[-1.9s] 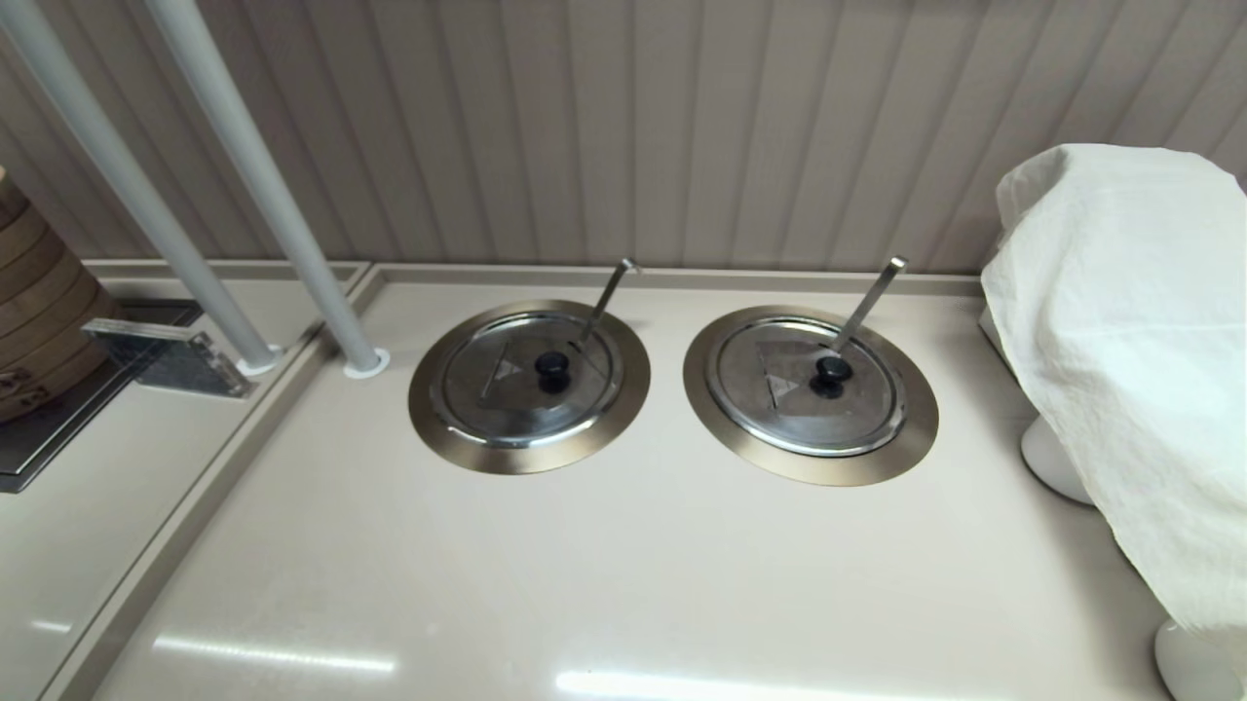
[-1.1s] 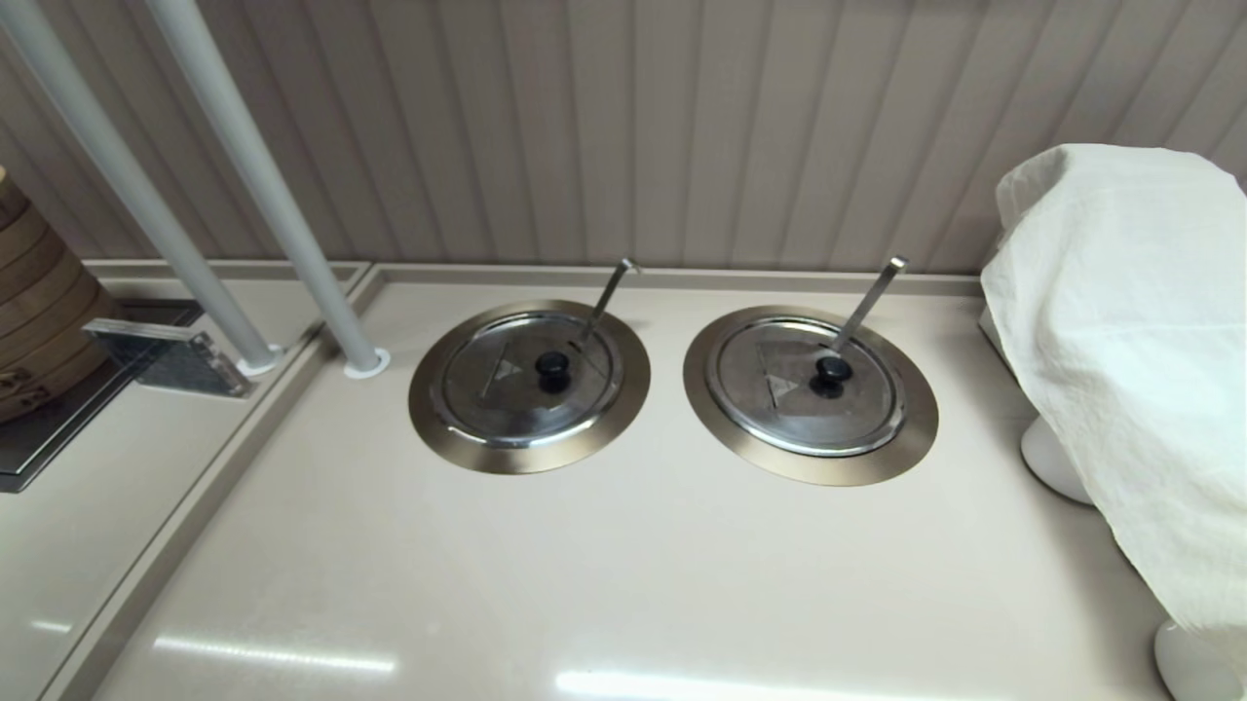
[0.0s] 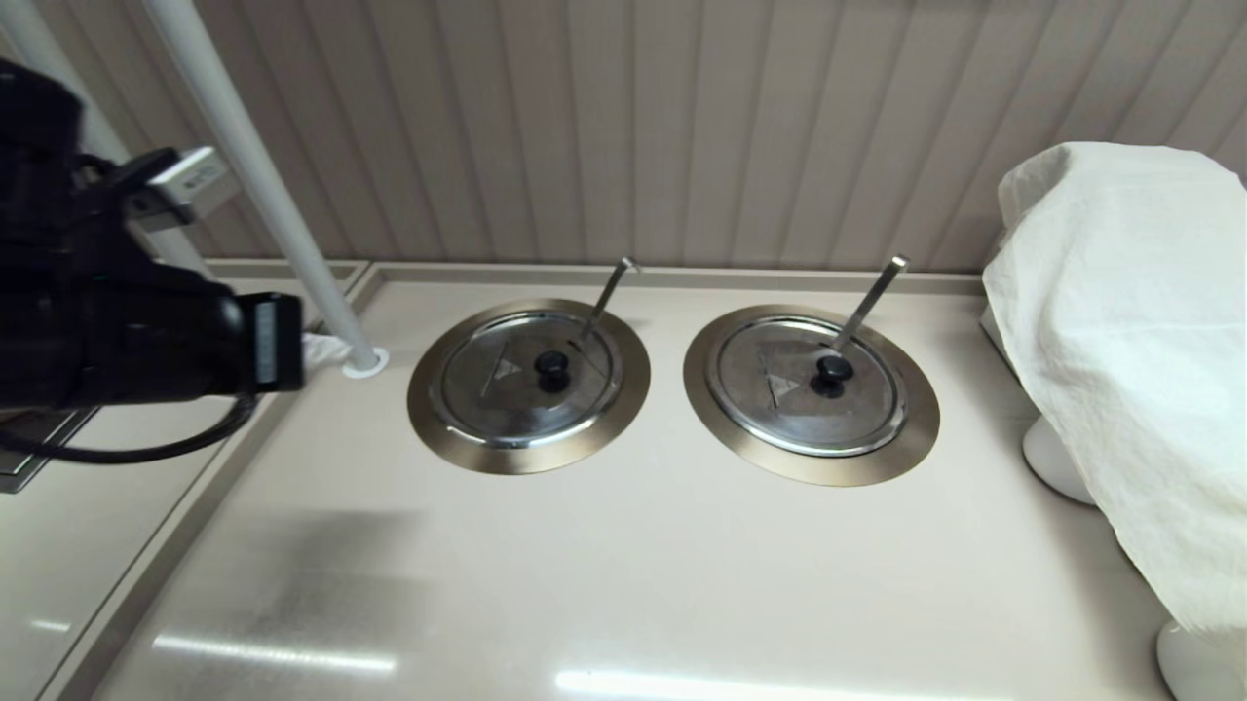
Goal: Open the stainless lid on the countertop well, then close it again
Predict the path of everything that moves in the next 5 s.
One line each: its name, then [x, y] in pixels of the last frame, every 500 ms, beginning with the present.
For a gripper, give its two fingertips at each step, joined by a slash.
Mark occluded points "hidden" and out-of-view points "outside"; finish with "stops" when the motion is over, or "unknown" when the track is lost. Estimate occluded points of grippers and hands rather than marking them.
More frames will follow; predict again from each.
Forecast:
hinged stainless lid with black knob: [540, 370] [540, 370] [540, 370] [540, 370] [540, 370] [540, 370] [540, 370] [535, 366] [519, 357] [502, 352] [484, 346]
robot's left gripper: [340, 354]/[344, 354] [501, 313]/[504, 312] [516, 344]/[552, 342] [513, 351]/[578, 346] [513, 370]/[585, 365] [509, 376]/[584, 369] [499, 375]/[574, 368] [491, 369]/[567, 361] [477, 353]/[556, 342] [448, 339]/[530, 324] [411, 323]/[494, 304]

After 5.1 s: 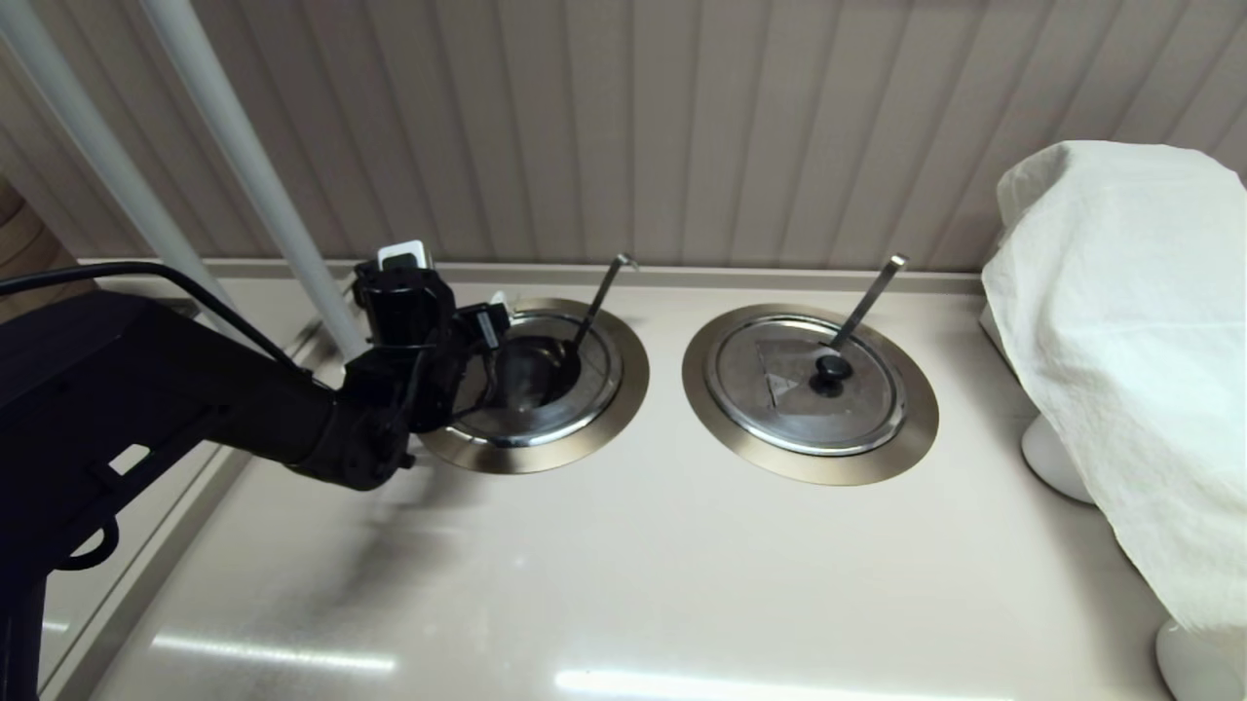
hinged stainless lid with black knob: [481, 345] [465, 342] [450, 347] [443, 360] stops
robot's left gripper: [409, 323]/[491, 304] [324, 311]/[407, 286] [287, 265]/[375, 236] [335, 270]/[422, 241] [473, 298]/[550, 299] [515, 309]/[588, 325] [558, 324]/[627, 341] [564, 329]/[633, 342] [566, 327]/[635, 339] [577, 326]/[620, 332] [595, 324]/[600, 325]

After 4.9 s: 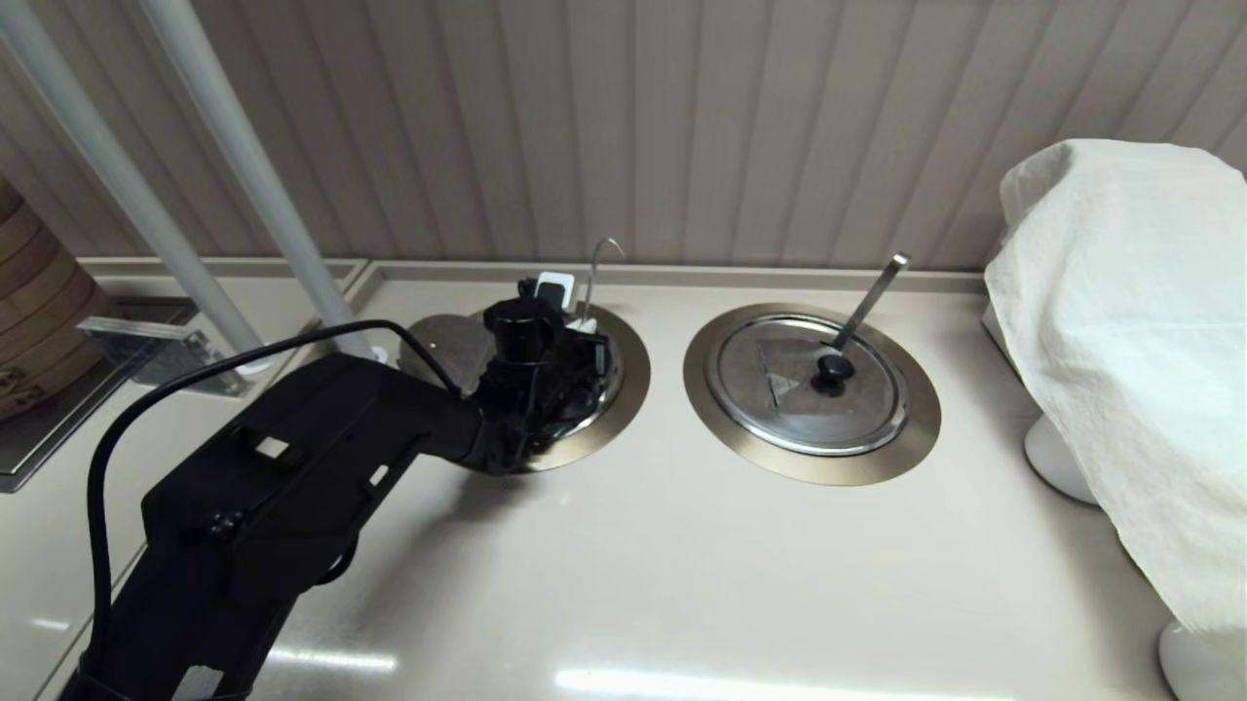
steel ladle with hooked handle: [583, 323] [580, 323] [546, 317] [511, 294] [528, 308] [545, 323] [513, 319] [530, 313] [528, 324] stops
robot's left gripper: [595, 325]/[600, 325] [591, 322]/[595, 323] [560, 308]/[564, 308] [530, 266]/[534, 266] [549, 281]/[553, 281] [546, 315]/[551, 316] [516, 288]/[520, 288] [541, 296]/[545, 295] [525, 305]/[529, 305] [536, 289]/[539, 289] [546, 321]/[551, 321]

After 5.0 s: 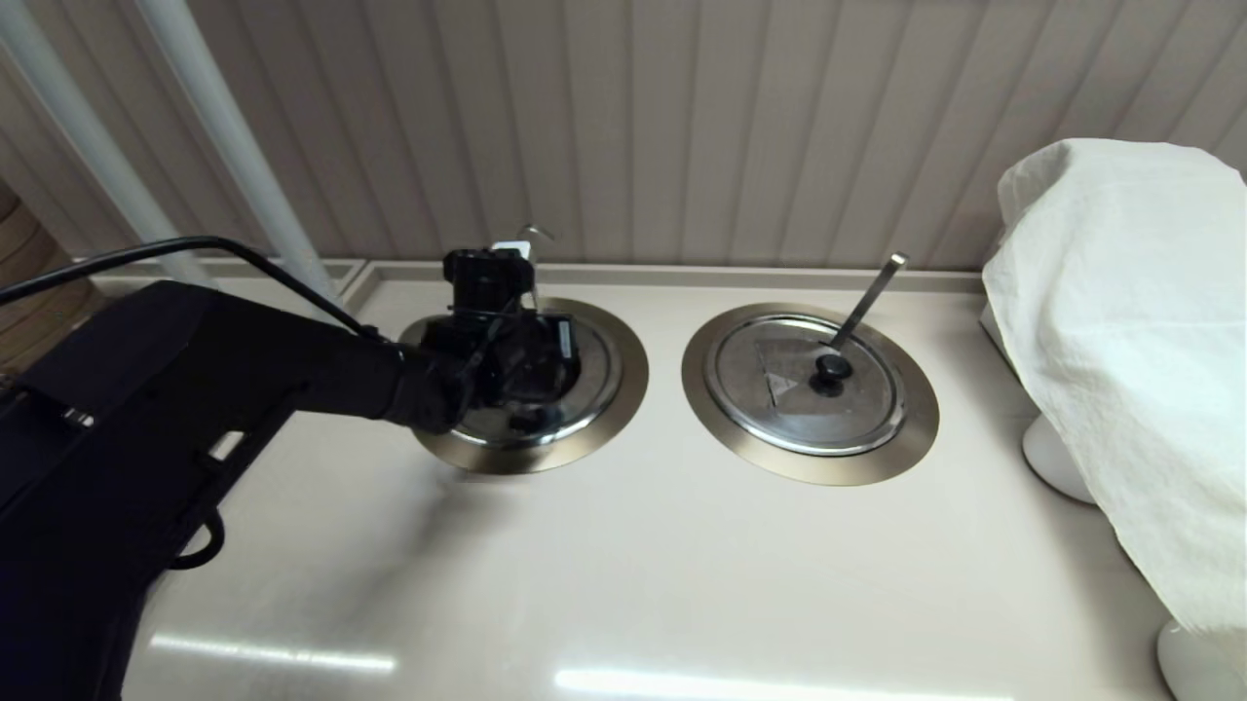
steel ladle with hooked handle: [534, 331] [506, 326] [525, 332] [519, 327] [528, 326] [544, 328] [555, 329] [560, 331] [557, 336] stops
robot's left gripper: [546, 321]/[551, 321] [513, 303]/[517, 303] [551, 316]/[555, 316] [512, 316]/[515, 316] [535, 313]/[538, 313] [546, 318]/[550, 319] [553, 320]/[557, 321] [535, 320]/[577, 321] [551, 330]/[615, 334] [528, 320]/[603, 329] [469, 299]/[551, 307]

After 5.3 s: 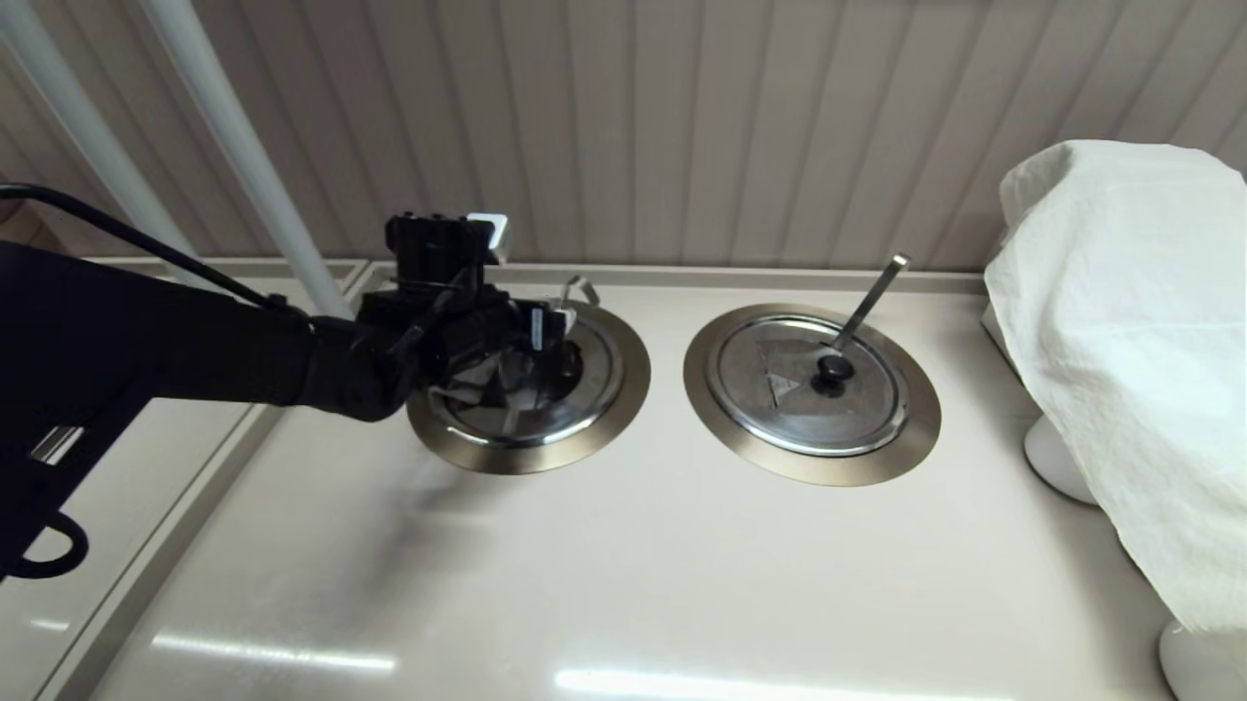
hinged stainless lid with black knob: [452, 358] [452, 358] [452, 358] [452, 358] [452, 358] [452, 358] [452, 358] [454, 356] [459, 350] [471, 349] [499, 358]
steel ladle with hooked handle: [551, 347] [588, 363] stops
robot's left gripper: [495, 305]/[575, 313] [546, 337]/[624, 348] [537, 360]/[615, 374] [515, 388]/[596, 403] [395, 344]/[476, 318] [383, 369]/[455, 330] [395, 374]/[464, 337] [404, 364]/[469, 325] [411, 357]/[476, 318] [455, 343]/[522, 306] [484, 341]/[553, 305]

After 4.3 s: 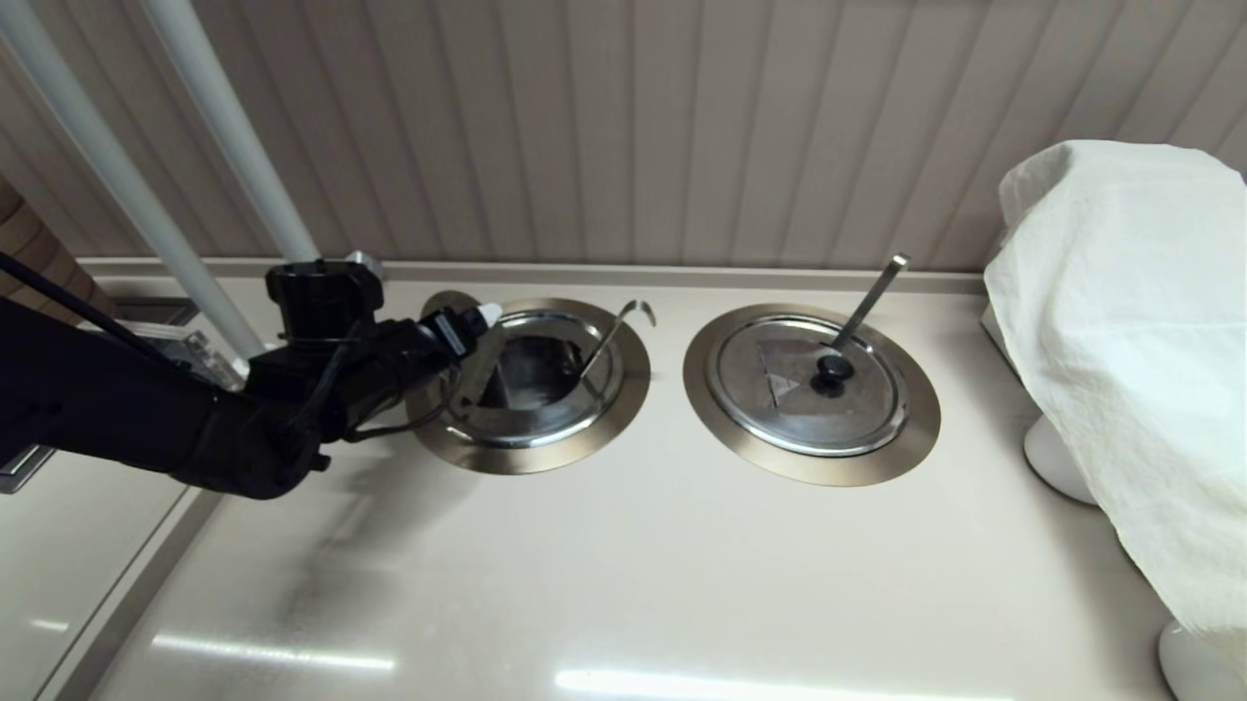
hinged stainless lid with black knob: [462, 347] [490, 355] [517, 363] [540, 370] stops
steel ladle with hooked handle: [588, 360] [590, 360] [591, 360] [592, 360] [592, 360] [592, 360] [593, 357] [595, 334] [587, 320] stops
robot's left gripper: [436, 346]/[502, 308] [475, 337]/[544, 301] [493, 348]/[566, 319] [480, 337]/[559, 352] [525, 323]/[587, 356] [551, 319]/[606, 357] [562, 310]/[616, 348] [561, 303]/[618, 336] [542, 283]/[604, 304] [545, 298]/[606, 318] [556, 293]/[619, 315]

